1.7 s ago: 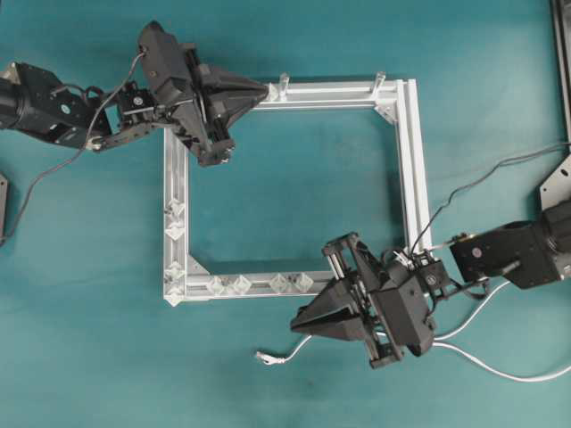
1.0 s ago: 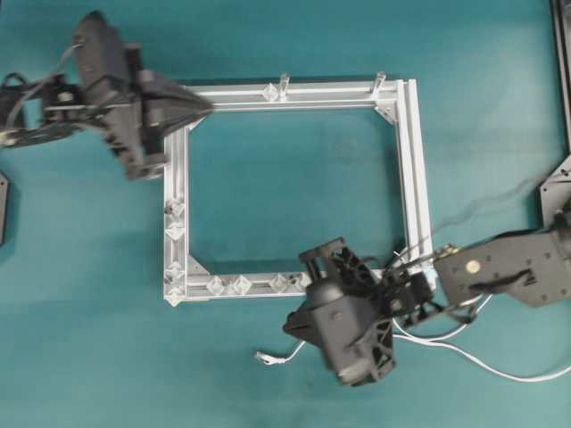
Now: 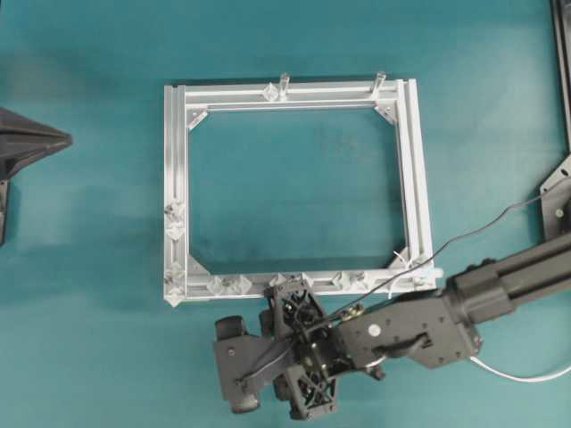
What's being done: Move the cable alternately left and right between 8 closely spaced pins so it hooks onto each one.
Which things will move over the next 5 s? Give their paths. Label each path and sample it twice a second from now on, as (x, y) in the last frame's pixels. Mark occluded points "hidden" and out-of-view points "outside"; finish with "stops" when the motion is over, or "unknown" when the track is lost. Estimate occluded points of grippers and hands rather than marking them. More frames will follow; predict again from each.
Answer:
white cable: (451, 345) (451, 345) (453, 346) (469, 344) (484, 343) (493, 341) (495, 338) (492, 336) (488, 333) (487, 332) (480, 333)
robot's left gripper: (48, 139) (37, 142) stops
robot's right gripper: (270, 355) (270, 355) (268, 360) (295, 354) (354, 326) (399, 296) (400, 281) (394, 269) (393, 272) (392, 272) (388, 249)

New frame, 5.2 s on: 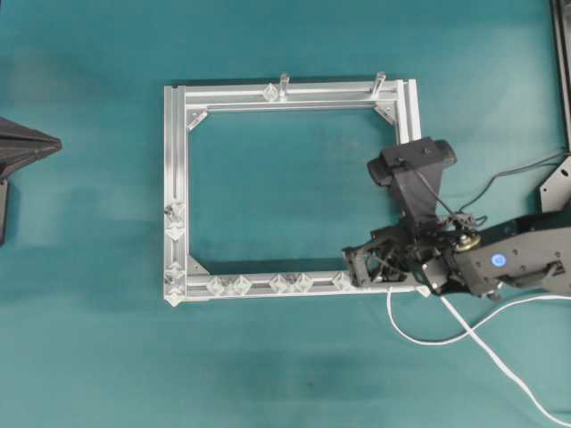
white cable: (476, 335) (470, 339) (466, 340) (463, 339) (462, 339) (462, 340) (462, 340) (462, 340) (462, 340) (462, 338) (457, 332)
robot's right gripper: (386, 238) (390, 221) (369, 206) (335, 213) (326, 225) (326, 257) (325, 268) (327, 271) (327, 271) (330, 284) (327, 311)

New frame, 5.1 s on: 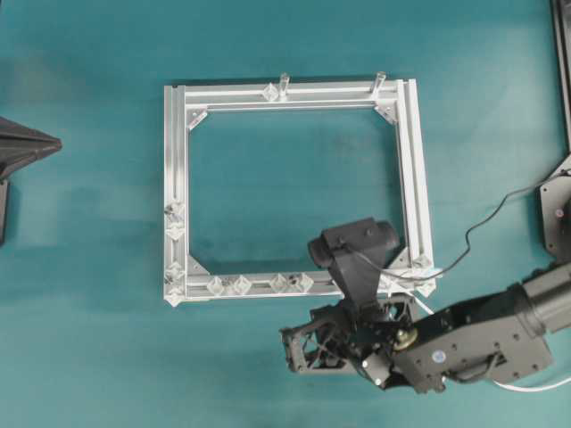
white cable: (457, 332) (454, 330) (449, 328) (446, 327) (446, 329) (446, 330) (445, 332) (445, 332) (443, 330) (438, 326) (432, 321)
robot's right gripper: (325, 315) (325, 330) (293, 335) (268, 326) (267, 296) (263, 274) (261, 265) (261, 265) (260, 256) (256, 223) (233, 218)

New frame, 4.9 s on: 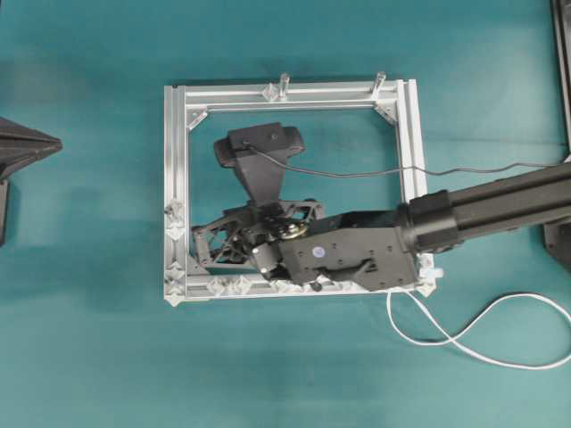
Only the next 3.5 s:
white cable: (435, 323) (424, 316) (419, 314) (422, 317) (422, 318) (417, 317) (411, 315) (404, 313)
robot's right gripper: (243, 216) (209, 207) (196, 207) (193, 245) (191, 268) (192, 270) (189, 295) (186, 315)

